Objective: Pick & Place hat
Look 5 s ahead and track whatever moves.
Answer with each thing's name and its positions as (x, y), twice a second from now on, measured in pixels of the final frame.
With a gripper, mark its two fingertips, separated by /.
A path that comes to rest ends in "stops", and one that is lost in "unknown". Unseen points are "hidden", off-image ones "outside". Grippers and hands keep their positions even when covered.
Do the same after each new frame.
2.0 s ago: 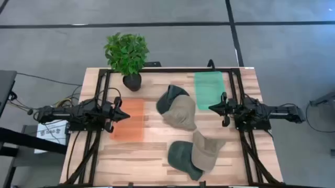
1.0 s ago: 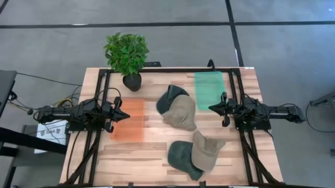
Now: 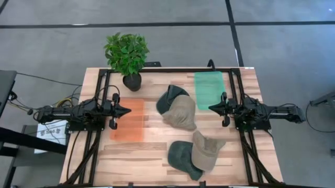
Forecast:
robot's left gripper: (131, 111)/(131, 111) (132, 109)/(132, 109) (142, 96)/(142, 96) (163, 91)/(163, 91) (172, 95)/(172, 95) (175, 96)/(176, 98) (169, 92)/(173, 95) (168, 97)/(171, 100) (168, 97)/(171, 100) (170, 94)/(174, 97) (164, 92)/(167, 95)

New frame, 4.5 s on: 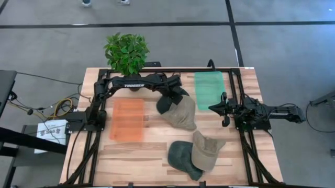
dark green cap: (172, 100) (172, 100) (172, 100) (172, 97) (171, 92) (171, 88) (171, 83) (172, 83) (174, 85) (174, 92) (177, 101)
tan cap: (181, 113) (181, 113) (181, 113) (180, 112) (178, 110) (176, 109) (175, 115) (174, 118) stops
robot's left gripper: (170, 94)/(174, 97) (164, 92)/(167, 95) (164, 95)/(167, 98) (166, 97)/(166, 97) (166, 92)/(166, 92) (162, 89)/(162, 89) (160, 87)/(160, 87) (159, 85)/(159, 85) (162, 90)/(162, 90) (160, 96)/(160, 96) (165, 104)/(165, 104)
robot's right gripper: (208, 108)/(208, 108) (208, 108)/(208, 108) (208, 108)/(208, 108) (208, 108)/(208, 108) (208, 106)/(208, 106) (208, 106)/(208, 106) (208, 106)/(208, 106) (208, 106)/(208, 106) (207, 105)/(207, 105) (197, 104)/(197, 104) (194, 104)/(194, 104)

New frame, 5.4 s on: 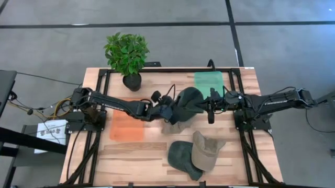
dark green cap: (187, 104) (184, 101) (175, 108) (166, 115) (168, 116) (171, 118) (170, 118) (170, 118) (172, 116) (176, 115) (179, 114)
robot's left gripper: (175, 102)/(175, 102) (171, 97)/(171, 97) (157, 104)/(157, 104) (155, 108)/(155, 108) (157, 110)/(157, 110) (159, 110)/(159, 110) (159, 111)/(159, 111) (158, 112)/(158, 112) (159, 107)/(159, 108) (158, 108)/(158, 110) (159, 114)/(160, 117)
robot's right gripper: (194, 105)/(194, 105) (195, 108)/(195, 108) (196, 103)/(196, 103) (190, 109)/(190, 109) (194, 107)/(192, 103) (194, 112)/(189, 108) (186, 117)/(181, 115) (179, 117)/(178, 116) (179, 115)/(179, 115) stops

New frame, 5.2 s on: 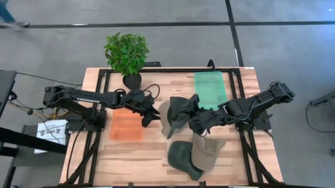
dark green cap: (181, 113) (179, 100) (190, 81) (209, 77) (213, 82) (211, 87) stops
robot's left gripper: (160, 114)/(160, 118) (155, 108)/(155, 113) (147, 102)/(147, 108) (146, 99)/(147, 105) (146, 98)/(147, 103) (146, 98)/(147, 103) (146, 98)/(147, 103) (147, 98)/(148, 103) (147, 97)/(148, 103) (147, 97)/(148, 102) (146, 95)/(148, 100)
robot's right gripper: (181, 112)/(181, 112) (186, 98)/(186, 98) (198, 77)/(198, 77) (215, 73)/(215, 73) (217, 80)/(217, 80) (213, 82)/(213, 82) (211, 81)/(213, 80) (212, 79)/(216, 77) (210, 81)/(213, 79) (209, 81)/(209, 81) (210, 85)/(210, 85)

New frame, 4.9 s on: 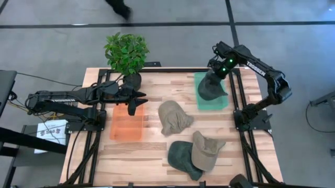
robot's left gripper: (146, 95)/(148, 100) (146, 95)/(148, 100) (146, 95)/(148, 100) (146, 95)/(148, 100) (146, 93)/(148, 98) (144, 98)/(144, 99) (144, 103)/(144, 103) (145, 113)/(145, 113) (151, 121)/(151, 121) stops
robot's right gripper: (210, 84)/(210, 84) (212, 82)/(212, 81) (211, 81)/(213, 79) (217, 73)/(223, 68) (207, 72)/(211, 70) (184, 85)/(184, 85) (171, 110)/(171, 110) (184, 121)/(184, 121) (193, 127)/(193, 127) (186, 125)/(189, 124) (184, 127)/(191, 128)

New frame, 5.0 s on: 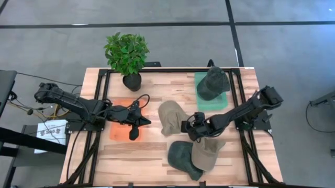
tan cap: (174, 119) (174, 119) (177, 118) (187, 121) (185, 117) (173, 118) (170, 119) (172, 121) (175, 127) (179, 125) (179, 122)
robot's left gripper: (151, 123)/(151, 123) (150, 123)/(150, 123) (150, 124)/(150, 124) (151, 122)/(151, 122) (154, 118)/(154, 118) (156, 116)/(156, 117) (161, 107)/(162, 116) (171, 102)/(171, 115) (175, 111)/(173, 123) (175, 115)/(174, 119) (173, 118)/(173, 119)
robot's right gripper: (184, 127)/(191, 128) (175, 126)/(181, 126) (180, 124)/(180, 124) (187, 117)/(187, 117) (189, 114)/(189, 114) (179, 114)/(179, 114) (177, 114)/(177, 114) (176, 116)/(176, 116) stops

